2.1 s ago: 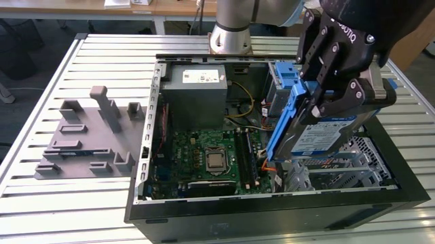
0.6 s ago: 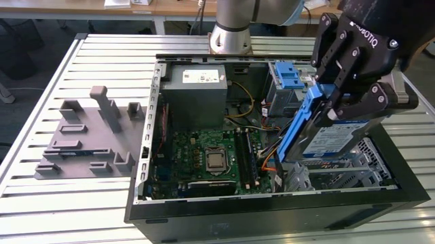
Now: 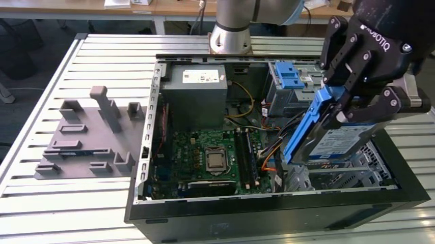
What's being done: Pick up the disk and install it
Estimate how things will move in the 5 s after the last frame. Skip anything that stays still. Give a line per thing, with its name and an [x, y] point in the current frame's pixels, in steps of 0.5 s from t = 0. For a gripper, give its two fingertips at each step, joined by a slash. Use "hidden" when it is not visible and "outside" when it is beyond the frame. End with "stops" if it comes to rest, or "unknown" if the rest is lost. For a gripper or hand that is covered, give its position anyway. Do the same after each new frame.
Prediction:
hard disk in blue caddy: [345, 127] [351, 127] [357, 127] [358, 128] [359, 129] [360, 129] stops
gripper: [322, 107]/[330, 124] [330, 107]/[339, 124] [336, 107]/[345, 124] [339, 107]/[348, 124] [344, 108]/[353, 124] [346, 109]/[355, 125] [346, 110]/[355, 126] [345, 110]/[354, 127] stops

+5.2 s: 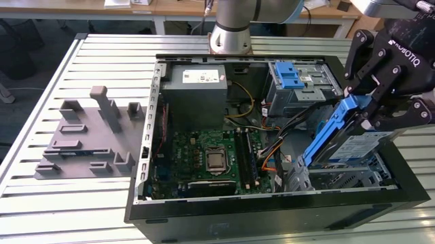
hard disk in blue caddy: [360, 133] [359, 134] [359, 135] [358, 136] [357, 137] [356, 139] [355, 140] [354, 141] [352, 143] [351, 145] [349, 146]
gripper: [344, 114]/[353, 130] [343, 116]/[352, 132] [342, 117]/[351, 133] [341, 118]/[349, 134] [340, 120]/[348, 136] [339, 121]/[347, 137] [338, 122]/[346, 138] [337, 123]/[345, 139] [336, 125]/[344, 141] [334, 128]/[342, 143] [333, 130]/[340, 145]

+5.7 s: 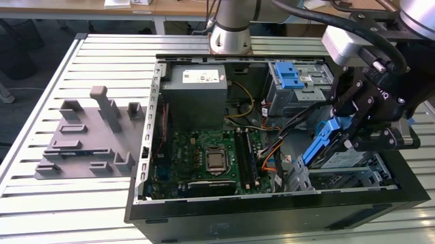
hard disk in blue caddy: [347, 148] [345, 150] [344, 152] [343, 153] [341, 155] [330, 168] [325, 174] stops
gripper: [331, 132]/[338, 148] [329, 134]/[337, 150] [328, 136]/[335, 151] [327, 137]/[334, 152] [326, 139]/[333, 154] [324, 136]/[334, 158] [324, 139]/[332, 158] [325, 145]/[329, 153] [326, 150]/[326, 150] stops

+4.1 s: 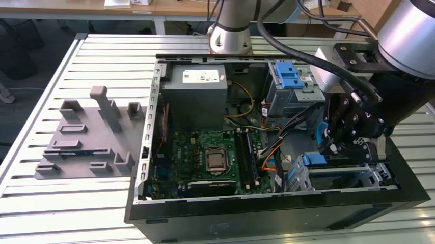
gripper: [326, 150]/[326, 151] [325, 151]/[325, 151] [325, 152]/[325, 152] [326, 152]/[326, 152] [330, 152]/[330, 152] [334, 152]/[334, 152] [338, 152]/[339, 152] [342, 152]/[342, 152] [345, 152]/[345, 152] [350, 151]/[351, 152] [354, 151]/[354, 151]

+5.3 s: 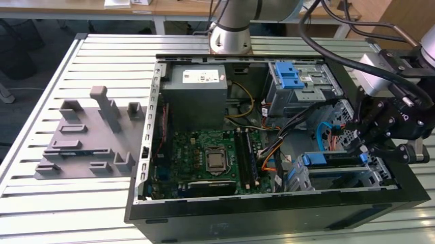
gripper: [355, 151]/[355, 151] [356, 149]/[357, 149] [357, 147]/[358, 147] [357, 144]/[357, 144] [356, 141]/[356, 141] [358, 138]/[358, 138] [362, 137]/[362, 137] [361, 134]/[361, 134] [360, 133]/[360, 133] stops

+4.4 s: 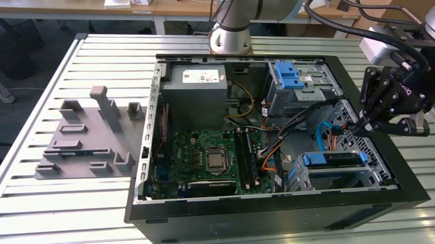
gripper: [359, 131]/[360, 131] [360, 130]/[360, 131] [360, 129]/[360, 129] [358, 126]/[359, 126] [357, 124]/[358, 125] [357, 123]/[357, 124] [357, 124]/[358, 125] [356, 122]/[361, 131] [352, 119]/[358, 130] [350, 117]/[356, 128] [349, 116]/[354, 127]

